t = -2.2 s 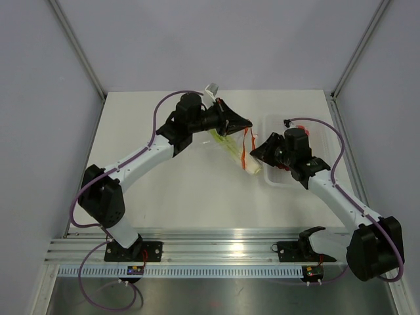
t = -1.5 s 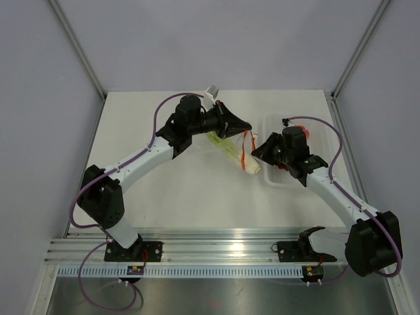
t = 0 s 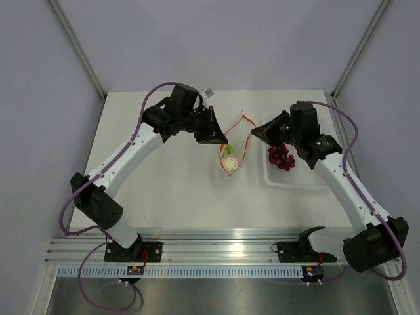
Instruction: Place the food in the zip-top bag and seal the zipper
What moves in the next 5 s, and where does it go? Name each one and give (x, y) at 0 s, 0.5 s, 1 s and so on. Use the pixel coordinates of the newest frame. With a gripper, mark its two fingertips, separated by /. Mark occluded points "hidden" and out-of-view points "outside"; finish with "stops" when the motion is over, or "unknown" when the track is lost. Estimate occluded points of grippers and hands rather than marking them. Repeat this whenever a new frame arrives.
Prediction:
clear zip-top bag with orange zipper: (233, 148) (239, 149) (238, 152) (241, 154) (241, 157) (243, 156) (238, 152) (238, 152) (242, 155) (239, 158) (237, 160)
green celery stalk: (229, 157) (240, 160) (241, 162) (244, 161) (240, 167) (244, 165) (236, 162) (237, 161) (242, 163) (237, 168) (234, 171)
robot's left gripper: (228, 142)/(228, 142) (228, 149)/(228, 149) (239, 140)/(239, 140) (244, 141)/(244, 141) (245, 139)/(245, 139) (245, 138)/(245, 138) (245, 134)/(245, 134) (244, 133)/(244, 133) (236, 136)/(237, 134) (212, 141)/(228, 140) (204, 170)/(220, 174)
robot's right gripper: (253, 131)/(253, 131) (256, 138)/(256, 138) (261, 136)/(261, 136) (268, 147)/(268, 147) (265, 152)/(274, 159) (251, 167)/(264, 173) (249, 165)/(260, 171) (246, 166)/(246, 166) (255, 162)/(255, 162) (248, 157)/(248, 157) (246, 157)/(246, 157)

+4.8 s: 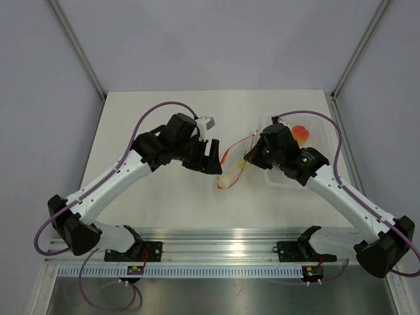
clear zip-top bag with orange zipper: (238, 160) (237, 160) (237, 158) (238, 146) (237, 152) (237, 158) (236, 162) (234, 167) (230, 172) (227, 175) (225, 174)
green celery stalk: (234, 171) (234, 172) (234, 170) (237, 156) (235, 162) (234, 168) (233, 172) (230, 176) (227, 183) (225, 185) (223, 184)
robot's left gripper: (205, 167)/(221, 171) (211, 166)/(223, 168) (218, 171)/(221, 172) (228, 165)/(228, 165) (224, 177)/(224, 177) (224, 170)/(224, 170) (226, 170)/(226, 170) (228, 168)/(228, 168) (226, 169)/(226, 169) (225, 167)/(225, 167) (224, 166)/(224, 166)
robot's right gripper: (246, 157)/(246, 157) (245, 158)/(245, 158) (246, 157)/(246, 157) (252, 137)/(252, 137) (254, 148)/(254, 148) (257, 144)/(257, 144) (249, 145)/(259, 148) (230, 172)/(243, 169) (223, 186)/(238, 178) (223, 190)/(235, 184) (243, 187)/(259, 190)

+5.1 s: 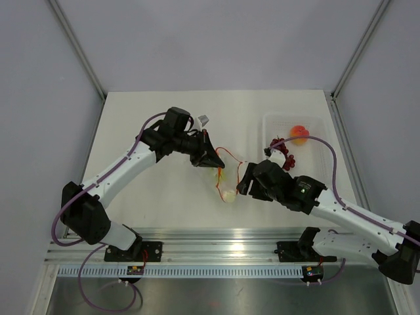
clear zip-top bag with orange zipper: (224, 174) (226, 165) (228, 157) (228, 153) (223, 154) (226, 147) (227, 139) (226, 150) (222, 164) (213, 166) (212, 166)
green celery stalk: (223, 184) (225, 177) (228, 170) (229, 163) (224, 165) (228, 161) (227, 155) (223, 162) (220, 172) (214, 176) (214, 175)
robot's left gripper: (224, 165)/(224, 165) (224, 165)/(224, 165) (219, 161)/(219, 161) (207, 158)/(207, 158) (209, 170)/(209, 170) (224, 154)/(224, 154) (220, 160)/(220, 160) (215, 164)/(215, 164) (218, 160)/(218, 160) stops
robot's right gripper: (238, 187)/(254, 190) (233, 183)/(242, 187) (237, 175)/(237, 175) (247, 146)/(247, 146) (240, 147)/(240, 147) (226, 142)/(226, 142) (233, 151)/(233, 151) (238, 152)/(238, 152) (234, 153)/(245, 155) (227, 172)/(235, 172) (219, 182)/(226, 181)

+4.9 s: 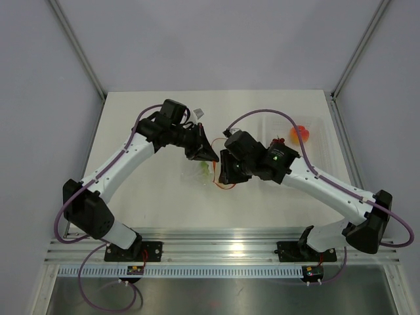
clear zip-top bag with orange zipper: (211, 166) (215, 162) (217, 159) (215, 166) (214, 169) (222, 173) (224, 173) (224, 170) (220, 164) (219, 168) (223, 160)
green celery stalk: (214, 175) (214, 167) (215, 163) (214, 175) (216, 179) (225, 184) (227, 187) (226, 185) (222, 178) (221, 176) (223, 172)
robot's left gripper: (219, 159)/(219, 159) (218, 159)/(218, 159) (215, 157)/(215, 157) (215, 157)/(215, 157) (211, 159)/(211, 158) (187, 166)/(199, 163) (186, 186)/(200, 180) (198, 182)/(206, 177) (209, 151)/(209, 151) (209, 161)/(209, 161) (208, 170)/(208, 170)
robot's right gripper: (220, 180)/(227, 179) (215, 179)/(220, 179) (216, 172)/(225, 172) (230, 179)/(244, 183) (232, 178)/(232, 178) (228, 165)/(228, 165) (228, 164)/(228, 164) (228, 164)/(228, 164) (225, 151)/(225, 151) (226, 163)/(226, 163) (235, 169)/(235, 169)

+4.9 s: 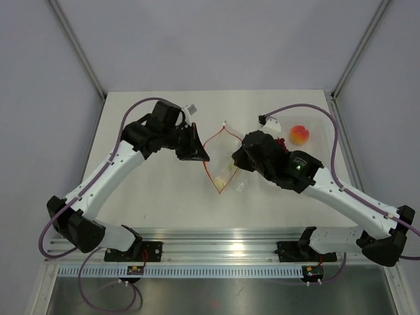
clear zip-top bag with orange zipper: (224, 159) (217, 161) (219, 159) (218, 163) (217, 161) (218, 158) (224, 152) (231, 149) (231, 149) (231, 149) (227, 153)
green celery stalk: (226, 174) (216, 168) (220, 168) (217, 170) (217, 166) (219, 164) (223, 163) (226, 159) (226, 157) (231, 157) (223, 159)
bunch of red grapes: (281, 155) (281, 155) (281, 155) (281, 155) (281, 155) (281, 156) (282, 148) (289, 124) (256, 124) (246, 132) (242, 143)
robot's left gripper: (209, 159)/(209, 159) (210, 154)/(210, 154) (206, 158)/(206, 158) (211, 153)/(211, 153) (215, 150)/(215, 150) (219, 145)/(219, 145) (225, 143)/(225, 143) (230, 136)/(230, 136) (232, 137)/(232, 137) stops
robot's right gripper: (234, 155)/(234, 155) (235, 165)/(235, 165) (227, 161)/(238, 163) (265, 136)/(283, 143) (276, 146)/(296, 154) (270, 155)/(287, 160) (284, 149)/(285, 149) (294, 123)/(296, 124) (256, 125)/(257, 125) (246, 133)/(247, 134) (241, 144)/(242, 145)

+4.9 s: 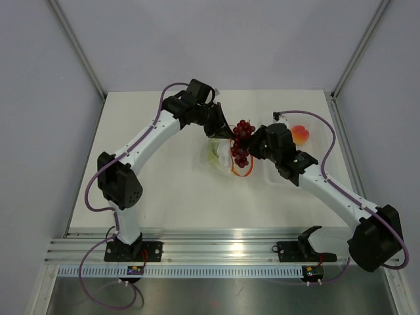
clear zip-top bag with orange zipper: (228, 152) (221, 156) (216, 157) (213, 160) (216, 154) (231, 153) (243, 153) (246, 155) (246, 157) (235, 158) (232, 152)
green celery stalk: (224, 159) (214, 159) (212, 160) (208, 162) (211, 156) (228, 158) (241, 160) (245, 163) (246, 165) (229, 165) (227, 156)
bunch of red grapes: (242, 142) (240, 148) (235, 155) (229, 162) (230, 154) (242, 144) (251, 138) (255, 139) (257, 142) (246, 156) (244, 151)
robot's left gripper: (235, 137)/(235, 137) (236, 136)/(236, 136) (235, 135)/(235, 135) (233, 138)/(233, 138) (233, 137)/(233, 137) (232, 143)/(232, 143) (238, 140)/(238, 140) (246, 138)/(246, 138) (248, 133)/(248, 133) stops
robot's right gripper: (241, 144)/(243, 144) (237, 150)/(239, 150) (232, 158)/(233, 158) (229, 165)/(231, 165) (226, 154)/(228, 154) (230, 144)/(232, 145) (257, 140)/(258, 141) (254, 143)/(255, 143) (256, 141)/(257, 142) (240, 157)/(242, 157) (239, 150)/(241, 151)

